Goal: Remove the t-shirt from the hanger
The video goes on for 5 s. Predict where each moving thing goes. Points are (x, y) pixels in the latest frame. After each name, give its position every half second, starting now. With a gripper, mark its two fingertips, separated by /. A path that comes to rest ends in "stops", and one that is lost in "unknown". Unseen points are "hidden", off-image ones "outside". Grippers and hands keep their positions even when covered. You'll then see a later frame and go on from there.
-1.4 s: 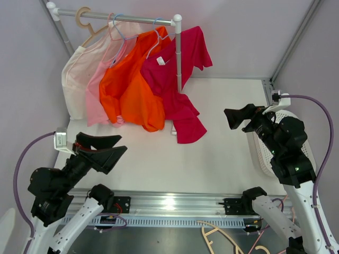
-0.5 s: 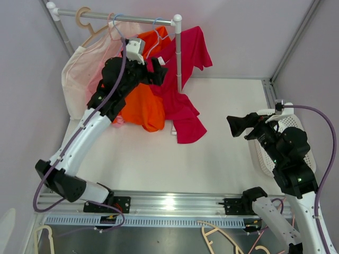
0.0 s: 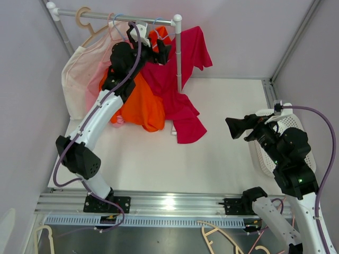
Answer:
crimson t-shirt: (177, 82) (172, 89) (167, 96) (164, 107) (173, 132) (176, 124) (179, 127) (181, 134) (194, 119) (248, 78) (304, 106)
orange t-shirt: (135, 85) (129, 93) (124, 101) (114, 109) (114, 101) (117, 102) stops
blue wire hanger: (165, 43) (155, 54) (145, 65) (136, 84) (162, 120) (160, 90) (159, 87) (149, 123) (139, 154) (136, 164) (141, 152)
blue wire hanger: (127, 44) (121, 46) (115, 48) (107, 49) (111, 49) stops
pink wire hanger: (114, 47) (112, 47) (110, 47) (108, 48) (110, 47) stops
robot's left gripper: (152, 39)/(170, 46) (163, 35)/(163, 35) (153, 27)/(153, 27) (134, 80)/(134, 80) (163, 112)/(163, 112) (155, 79)/(155, 79) (154, 78)/(154, 78) (150, 74)/(150, 74) (121, 148)/(121, 148) (145, 151)/(145, 151) (145, 138)/(145, 138)
robot's right gripper: (227, 118)/(245, 115) (228, 119)/(247, 117) (227, 122)/(245, 120) (205, 130)/(219, 125) (202, 134)/(215, 127) (167, 163)/(180, 145) (162, 151)/(162, 151) (172, 164)/(172, 164) (217, 106)/(217, 106) (291, 12)/(291, 12) outside

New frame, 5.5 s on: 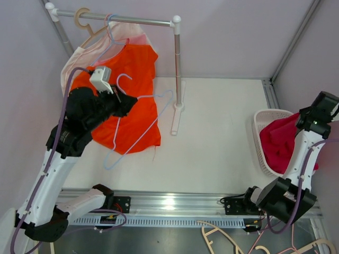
orange t-shirt: (118, 102) (118, 102) (118, 102) (118, 102) (118, 102) (118, 102) (118, 102) (120, 102) (127, 102) (130, 101) (130, 101)
blue wire hanger: (136, 116) (135, 98) (139, 77) (153, 49) (167, 55) (170, 58) stops
robot's left gripper: (136, 99)/(136, 99) (136, 81)/(136, 81) (141, 59)/(141, 59) (158, 31)/(158, 31) (166, 43)/(173, 45) (98, 28)/(121, 29) (109, 43)/(123, 42) (112, 42)/(121, 41) (119, 43)/(120, 43) (108, 42)/(119, 40) (104, 38)/(115, 35)
robot's right gripper: (308, 112)/(309, 115) (287, 58)/(305, 74) (278, 85)/(296, 100) (269, 90)/(288, 103) (268, 91)/(287, 104) (263, 92)/(282, 104) (260, 92)/(278, 103) (260, 91)/(279, 102) (259, 91)/(278, 102) stops

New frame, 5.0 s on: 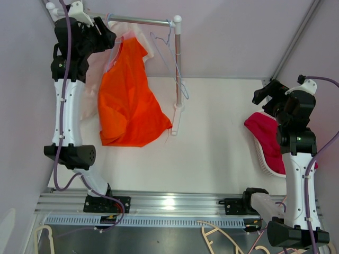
orange t-shirt: (130, 101) (130, 101) (135, 98) (139, 95) (142, 103) (141, 123) (136, 138) (138, 141) (158, 143) (195, 134) (219, 108)
blue wire hanger: (118, 51) (118, 51) (124, 50) (131, 49) (140, 57) (130, 78) (132, 82) (125, 100) (91, 161) (92, 171) (102, 165)
robot's left gripper: (103, 38)/(115, 35) (111, 44)/(122, 42) (123, 48)/(123, 48) (134, 34)/(134, 34) (144, 58)/(144, 58) (131, 74)/(131, 74) (135, 73)/(135, 73) (134, 92)/(134, 92) (101, 147)/(101, 147) (95, 168)/(95, 168) (107, 161)/(107, 161)
robot's right gripper: (256, 92)/(275, 102) (256, 92)/(274, 102) (256, 92)/(274, 103) (254, 93)/(272, 103) (178, 132)/(192, 118) (133, 160)/(144, 140) (124, 172)/(124, 172) (142, 166)/(142, 166) (188, 125)/(188, 125) (215, 100)/(215, 100) (247, 52)/(247, 52)

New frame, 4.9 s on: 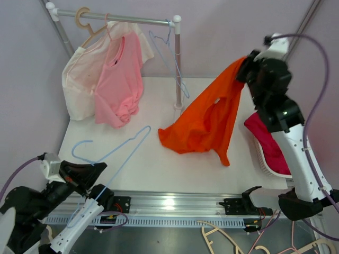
orange t-shirt: (209, 114) (290, 68) (288, 132) stops
light pink t-shirt: (119, 82) (119, 82) (119, 82) (119, 82) (119, 82) (119, 82) (119, 82) (120, 81) (121, 80) (122, 78) (121, 90)
blue wire hanger: (169, 59) (171, 58) (169, 58) (169, 58) (169, 59) (171, 55) (172, 51) (172, 51) (170, 53) (167, 56) (167, 56)
blue wire hanger: (102, 167) (107, 154) (123, 129) (133, 89) (144, 49) (149, 48) (154, 53) (156, 56) stops
robot's left gripper: (106, 162)/(106, 162) (110, 144)/(110, 144) (127, 121)/(127, 121) (133, 79)/(133, 79) (146, 39)/(146, 39) (156, 50)/(156, 50) (140, 39)/(151, 40) (95, 47)/(113, 44) (98, 39)/(112, 36) (115, 37)/(115, 37) (110, 34)/(110, 34)
robot's right gripper: (241, 61)/(241, 61) outside (319, 101)/(329, 118) (280, 57)/(300, 69) (268, 77)/(289, 87) (266, 79)/(286, 88) (263, 81)/(283, 89) (259, 82)/(279, 89) (256, 79)/(276, 87) (252, 76)/(271, 84) (240, 79)/(259, 84)

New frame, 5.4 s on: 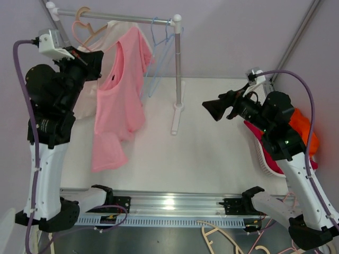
light pink t-shirt: (121, 99) (127, 133) (128, 140) (132, 143) (140, 150) (203, 114) (286, 82) (304, 111) (283, 130) (281, 131) (281, 132)
blue wire hanger: (167, 56) (169, 59) (172, 59) (174, 59) (174, 58) (173, 58) (171, 58) (170, 59) (170, 59) (168, 59) (167, 57)
pink wire hanger: (107, 62) (109, 105) (108, 117) (104, 134) (99, 161) (103, 166) (111, 145) (112, 108) (113, 82) (113, 72) (125, 56)
robot's left gripper: (101, 52)/(101, 52) (104, 96)/(104, 96) (99, 104)/(99, 104) (122, 95)/(122, 95) (97, 136)/(97, 136) (109, 149)/(109, 149) (118, 128)/(118, 128) (117, 85)/(117, 85) (116, 63)/(116, 63) (116, 53)/(116, 53) (121, 41)/(121, 41)
robot's right gripper: (203, 102)/(219, 95) (140, 186)/(144, 161) (109, 185)/(111, 181) (118, 219)/(118, 219) (149, 156)/(149, 156) (219, 99)/(219, 99) outside (325, 90)/(325, 90) (306, 123)/(306, 123) (291, 133)/(293, 139) (308, 112)/(315, 133)

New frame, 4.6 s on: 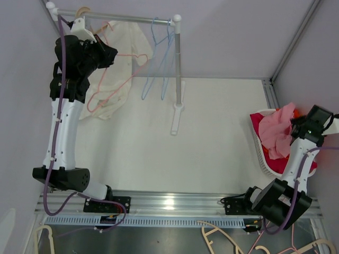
cream t-shirt: (103, 71) (103, 71) (103, 71) (103, 71) (103, 71) (103, 71) (105, 69) (111, 70) (118, 71) (124, 71) (124, 71)
pink wire hanger: (113, 68) (127, 53) (138, 50) (143, 52) (145, 54) (145, 56) (150, 54) (150, 55) (150, 56) stops
beige plastic hanger: (95, 36) (95, 36) (95, 36) (95, 36) (95, 36) (95, 36) (96, 33) (105, 35) (114, 37) (121, 37) (119, 34)
robot's left gripper: (116, 51)/(116, 51) (123, 38)/(123, 38) (148, 30)/(148, 30) (136, 37)/(145, 38) (70, 28)/(93, 25) (83, 38)/(101, 34) (91, 25)/(91, 25) (95, 27)/(95, 27) (114, 28)/(116, 28) (122, 29)/(122, 29) (122, 28)/(122, 28)
robot's right gripper: (297, 122)/(301, 134) (307, 112)/(315, 133) (300, 106)/(310, 127) (292, 94)/(305, 113) (282, 84)/(296, 101) (276, 75)/(290, 91) (274, 73)/(288, 89) (273, 76)/(287, 92) (274, 77)/(289, 93) (274, 78)/(288, 94) (272, 78)/(286, 94)

